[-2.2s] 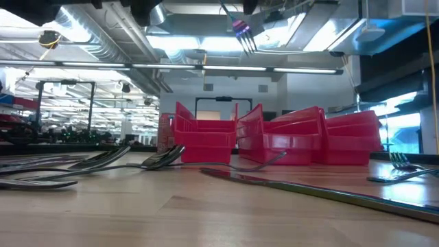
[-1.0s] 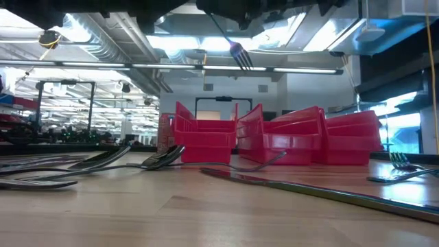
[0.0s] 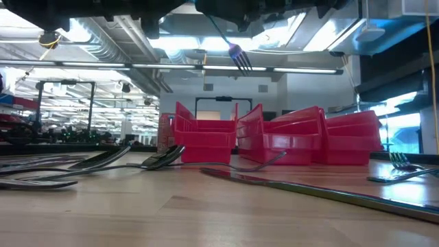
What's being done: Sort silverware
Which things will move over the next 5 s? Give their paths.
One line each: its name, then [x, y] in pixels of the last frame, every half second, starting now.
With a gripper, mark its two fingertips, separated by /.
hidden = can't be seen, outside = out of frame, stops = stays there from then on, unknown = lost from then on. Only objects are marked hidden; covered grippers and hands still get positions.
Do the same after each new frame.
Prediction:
iridescent fork: [222, 34] [220, 36] [219, 38] [219, 38] [219, 38] [219, 38] [219, 38] [219, 38] [219, 38] [218, 38] [217, 45]
robot's right gripper: [196, 2]/[196, 2] [196, 4]/[196, 4] [196, 5]/[196, 5] [196, 4]/[196, 4] [196, 5]/[196, 5] [196, 6]/[196, 6] [196, 6]/[196, 6] [196, 6]/[196, 6] [196, 6]/[196, 6] [195, 3]/[196, 7] outside

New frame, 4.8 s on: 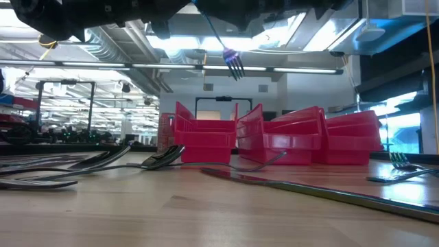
iridescent fork: [218, 38] [215, 57] [213, 83] [215, 103] hidden hidden hidden hidden hidden hidden hidden
red plastic bin: [206, 136] [206, 136] [206, 136] [205, 136] [199, 135] [196, 135] stops
robot's left gripper: outside [203, 13]/[203, 13] [213, 41]/[213, 41] [225, 79]/[225, 79] [230, 100]/[230, 100] [230, 98]/[230, 98] [221, 96]/[221, 96] [222, 92]/[221, 95] [223, 85]/[222, 88] [206, 105]/[204, 107] [194, 73]/[194, 75]
robot's right gripper: outside/[198, 4] outside/[226, 3] outside/[264, 15] [286, 2]/[278, 23] [289, 7]/[280, 26] [289, 11]/[280, 28] [288, 11]/[279, 28] [286, 12]/[278, 28] [286, 12]/[278, 28] [286, 12]/[278, 28] [283, 8]/[275, 25]

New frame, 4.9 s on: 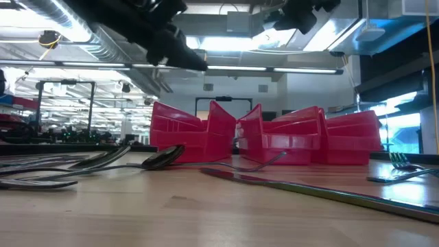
robot's left gripper: [206, 67]/[206, 69] [165, 102]/[165, 103] [165, 105]/[165, 104] [174, 99]/[173, 98] [195, 49]/[192, 46] [193, 30]/[190, 27] [191, 27]/[187, 23] [192, 23]/[187, 19] outside [141, 2]/outside [127, 36]/[123, 32]

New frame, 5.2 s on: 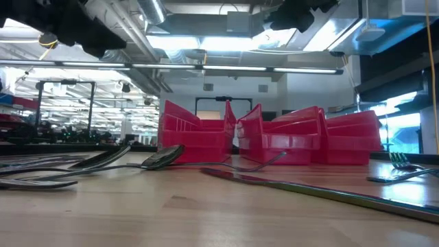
robot's left gripper: [126, 47]/[122, 44] [117, 66]/[112, 64] [111, 77]/[105, 75] [111, 77]/[105, 75] [115, 75]/[109, 77] [116, 16]/[107, 10] outside outside outside outside [340, 53]/[343, 50]
robot's right gripper: [280, 11]/[273, 26] [280, 11]/[273, 26] [280, 11]/[273, 26] [280, 11]/[272, 25] [272, 2]/[264, 16] outside outside outside outside/[364, 29] [416, 15]/[398, 37] [432, 40]/[417, 57]

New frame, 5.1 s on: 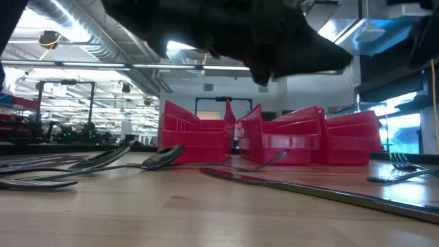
robot's left gripper: [348, 64]/[352, 62] [397, 97]/[405, 96] [413, 136]/[423, 137] [403, 147]/[413, 148] [394, 166]/[400, 167] [400, 165]/[405, 167] [398, 169]/[404, 171] [391, 177]/[396, 179] [381, 193]/[386, 196] [389, 209]/[396, 211] [414, 233]/[425, 236]
robot's right gripper: [428, 52]/[418, 68] outside [420, 109]/[418, 118] [416, 120]/[410, 122] [416, 119]/[411, 121] [417, 120]/[412, 121] [417, 120]/[412, 121] [417, 120]/[412, 121] [408, 110]/[403, 115] [401, 91]/[395, 103] [428, 84]/[422, 98]

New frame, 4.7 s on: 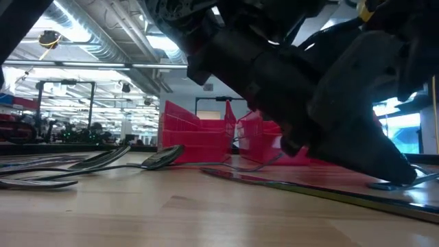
robot's left gripper: [395, 216]/[403, 219] outside outside outside [432, 245]/outside [432, 244]/outside [433, 243]/outside [433, 243]/outside outside stops
robot's right gripper: [416, 90]/[406, 102] [426, 92]/[426, 104] outside outside outside outside outside outside outside outside outside

